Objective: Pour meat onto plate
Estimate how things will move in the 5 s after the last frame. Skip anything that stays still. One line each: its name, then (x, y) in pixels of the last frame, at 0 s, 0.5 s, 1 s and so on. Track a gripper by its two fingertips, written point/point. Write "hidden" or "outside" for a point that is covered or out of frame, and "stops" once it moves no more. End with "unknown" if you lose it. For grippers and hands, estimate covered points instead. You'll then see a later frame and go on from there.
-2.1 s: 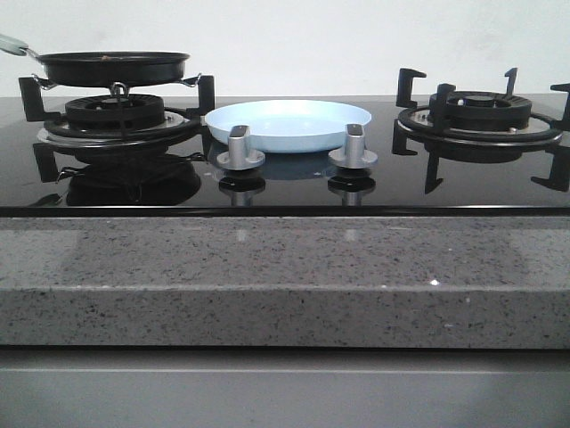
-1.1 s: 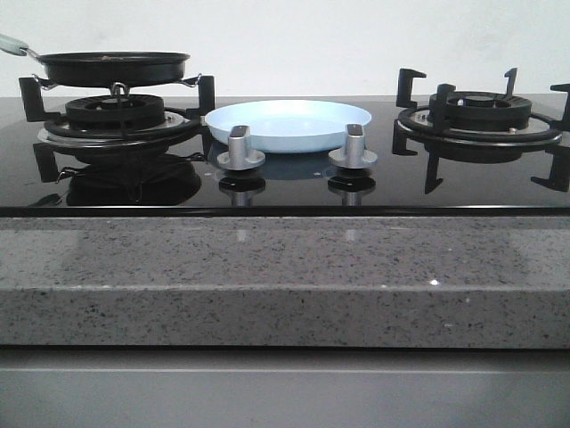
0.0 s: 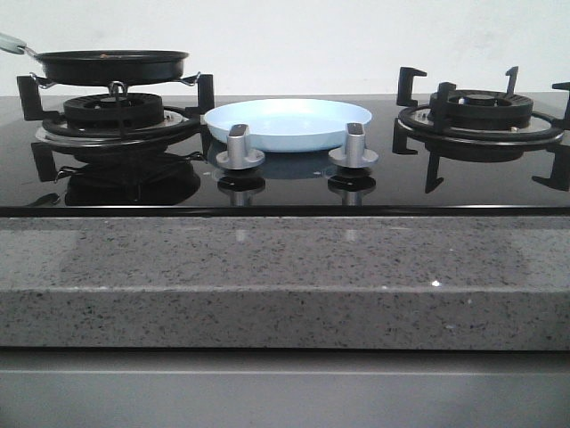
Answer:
light blue plate: (288, 126) (288, 126) (288, 126) (288, 126) (288, 126) (288, 126) (288, 126) (288, 126) (288, 117) (288, 95) (301, 73)
robot's right gripper: outside outside outside outside outside outside (368, 21)/(401, 35) (348, 91)/(376, 102) (344, 110)/(368, 119) (352, 116)/(354, 117) (358, 30)/(360, 31)

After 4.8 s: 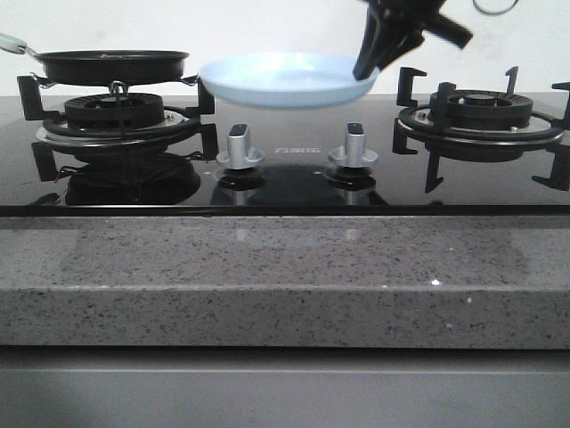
light blue plate: (289, 80) (322, 59) (356, 38) (342, 107) (333, 137) (331, 145) stops
robot's right gripper: (353, 75)/(356, 76) outside (446, 1)/(449, 3) (437, 88)/(440, 90) (421, 122)/(424, 124) (421, 130)/(424, 131) stops

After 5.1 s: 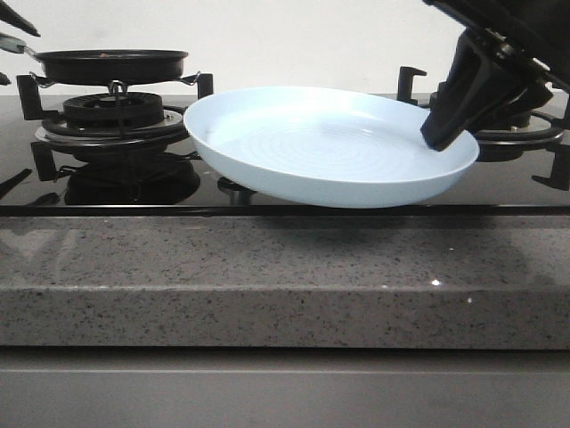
black frying pan: (110, 68) (110, 66) (109, 65) (113, 48) (118, 31) (127, 9) (178, 0) hidden (284, 14) (271, 31) (272, 31)
brown meat slices: hidden hidden hidden hidden hidden hidden hidden hidden (294, 26) (266, 56) (270, 77)

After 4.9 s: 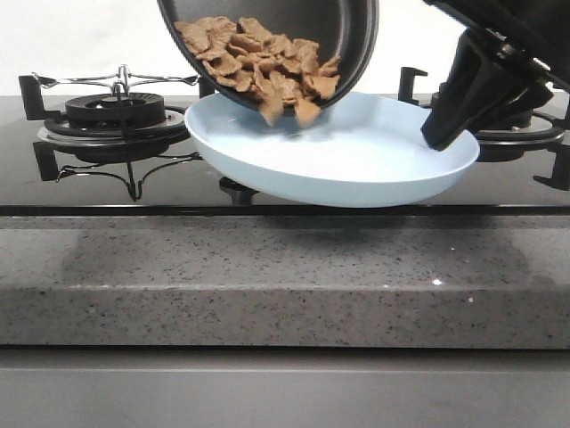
black frying pan: (268, 31) (288, 31) (280, 13) hidden hidden hidden (112, 20) (113, 48) (113, 63) stops
brown meat slices: (262, 65) (301, 120) (309, 143) stops

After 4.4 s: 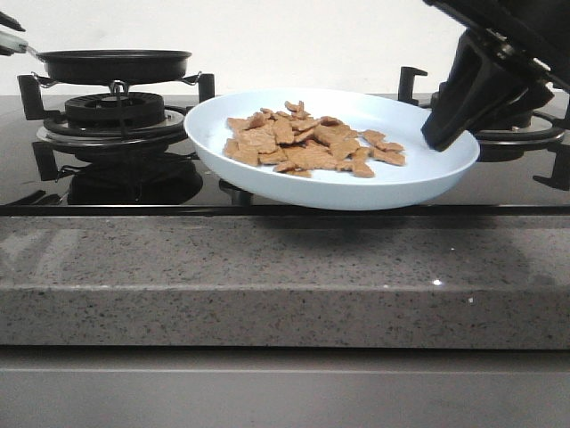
light blue plate: (331, 149) (331, 149) (331, 149) (331, 149) (331, 149) (331, 149) (331, 149) (329, 134) (325, 116) (319, 102) (305, 103)
brown meat slices: (309, 143) (309, 143) (309, 143) (309, 143) (309, 143) (309, 143) (309, 143) (307, 128) (304, 110) (300, 96) (291, 96)
robot's right gripper: (421, 130)/(424, 131) (421, 130)/(424, 131) (421, 130)/(424, 131) (421, 130)/(424, 131) (421, 130)/(424, 131) (421, 130)/(424, 131) (421, 130)/(424, 131) (421, 129)/(424, 130) (421, 129)/(424, 130) (406, 75)/(409, 77) (368, 77)/(370, 78)

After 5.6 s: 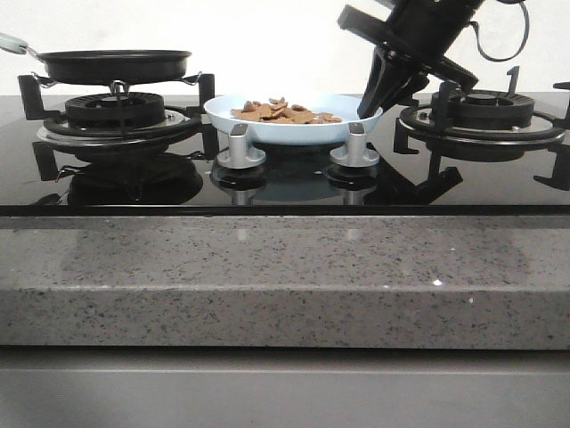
brown meat slices: (284, 113) (288, 129) stops
robot's right gripper: (358, 111)/(360, 112) (351, 110)/(368, 119) (400, 32)/(416, 41) outside outside outside outside stops

